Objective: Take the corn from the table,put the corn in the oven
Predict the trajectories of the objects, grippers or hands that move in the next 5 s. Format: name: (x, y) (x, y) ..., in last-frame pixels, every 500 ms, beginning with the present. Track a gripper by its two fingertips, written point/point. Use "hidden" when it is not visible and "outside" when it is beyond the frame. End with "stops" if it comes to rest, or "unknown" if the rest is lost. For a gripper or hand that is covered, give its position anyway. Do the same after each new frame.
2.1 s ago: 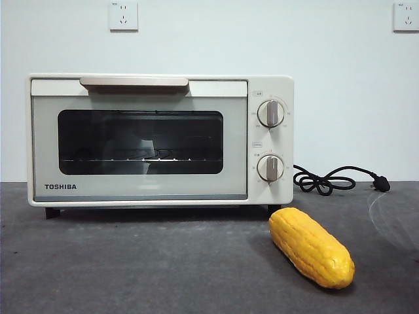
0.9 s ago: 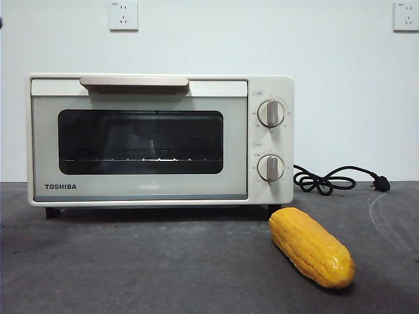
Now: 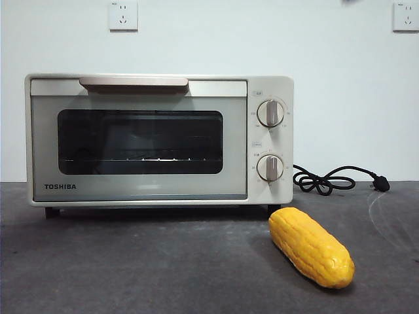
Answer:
yellow corn cob: (312, 247) (312, 247) (311, 247) (305, 249) (273, 105) (268, 2) hidden hidden hidden (313, 0) (313, 0)
left gripper: outside outside outside (57, 0)/(58, 0) outside (116, 37)/(119, 33) (119, 77)/(122, 74) (116, 89)/(119, 85) (118, 87)/(122, 84) (129, 78)/(132, 74) (129, 72)/(132, 69)
right gripper: outside (271, 121)/(336, 139) (259, 224)/(333, 227) (281, 241)/(318, 234) (255, 95)/(291, 92) outside outside outside outside outside outside

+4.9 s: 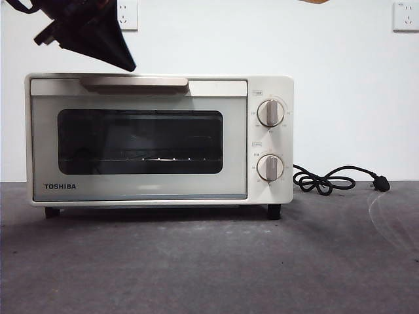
yellow corn cob: (313, 0) (313, 0) (313, 0) (313, 0) hidden hidden (131, 80) (139, 118) (143, 121) (141, 148) (135, 151)
oven door with glass window: (139, 139) (139, 139) (137, 139) (135, 155) (133, 203) (133, 215) stops
left gripper: (132, 71)/(135, 67) (123, 77)/(126, 74) (111, 80)/(116, 76) (118, 80)/(123, 77) (134, 19)/(139, 18) outside outside outside outside outside outside
right gripper: outside outside outside outside outside outside (120, 71)/(149, 75) (132, 120)/(152, 114) (139, 127)/(151, 117) (139, 148)/(147, 137) (119, 145)/(102, 128)

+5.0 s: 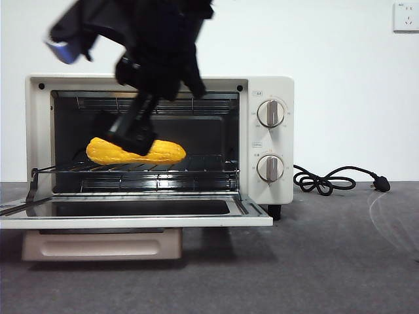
yellow corn cob: (135, 151) (134, 150) (134, 150) (134, 150) (134, 150) (134, 150) (135, 150) (136, 146) (143, 137) (146, 146) (146, 146)
oven door with glass window: (133, 215) (133, 215) (133, 215) (133, 215) (133, 215) (133, 215) (133, 212) (132, 200) (135, 141) (139, 139) (139, 139)
left gripper: outside outside (32, 31)/(37, 27) outside outside outside outside outside (11, 107)/(13, 103) outside outside
right gripper: (118, 145)/(100, 128) (67, 124)/(103, 62) outside outside outside outside outside outside outside outside outside

